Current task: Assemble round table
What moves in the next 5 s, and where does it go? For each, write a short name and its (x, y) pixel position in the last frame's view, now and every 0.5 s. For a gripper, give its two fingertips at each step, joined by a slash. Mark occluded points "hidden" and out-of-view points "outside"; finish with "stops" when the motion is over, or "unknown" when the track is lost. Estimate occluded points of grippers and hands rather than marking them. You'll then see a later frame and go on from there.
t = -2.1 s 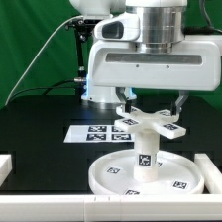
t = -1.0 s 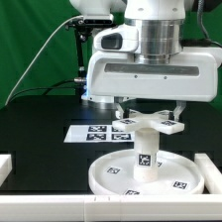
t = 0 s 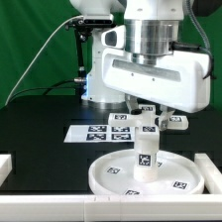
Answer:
gripper: (137, 121)/(159, 128) (143, 121)/(150, 128) (144, 119)/(149, 129) (139, 99)/(163, 107) (133, 104)/(169, 108) (125, 109)/(164, 110) (125, 113)/(164, 112) (131, 121)/(169, 121) (129, 125)/(165, 126) (134, 125)/(161, 126) (137, 124)/(160, 129)

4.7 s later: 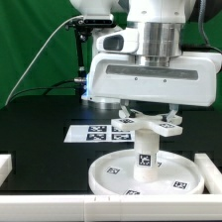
gripper: (134, 125)/(161, 128) (139, 124)/(157, 129) (141, 124)/(150, 130) (150, 125)/(146, 131) (151, 124)/(145, 132) (153, 124)/(145, 133) (151, 108)/(155, 115) (137, 107)/(166, 110) (128, 113)/(164, 115) (124, 120)/(160, 123) (128, 122)/(164, 126)

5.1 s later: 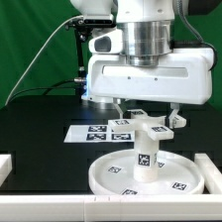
gripper: (129, 123)/(166, 127) (133, 126)/(158, 129) (136, 126)/(156, 131) (145, 125)/(151, 132) (148, 125)/(146, 133) (153, 126)/(141, 132) (151, 114)/(142, 124) (140, 105)/(154, 112) (128, 108)/(159, 113) (125, 112)/(160, 115) (129, 121)/(164, 126)

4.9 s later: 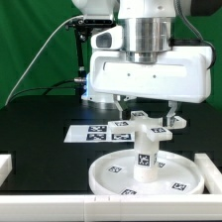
gripper: (129, 120)/(164, 125) (128, 124)/(163, 129) (135, 124)/(156, 129) (144, 123)/(152, 131) (151, 125)/(145, 132) (154, 125)/(142, 132) (145, 111)/(144, 120) (141, 108)/(157, 116) (136, 111)/(171, 115) (129, 113)/(168, 114) (129, 116)/(167, 115)

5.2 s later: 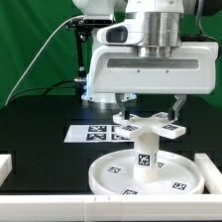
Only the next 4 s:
gripper: (128, 118)/(167, 118) (126, 125)/(164, 126) (128, 127)/(161, 128) (131, 126)/(158, 129) (135, 125)/(156, 131) (141, 124)/(153, 132) (147, 124)/(148, 132) (145, 116)/(151, 127) (139, 104)/(164, 112)

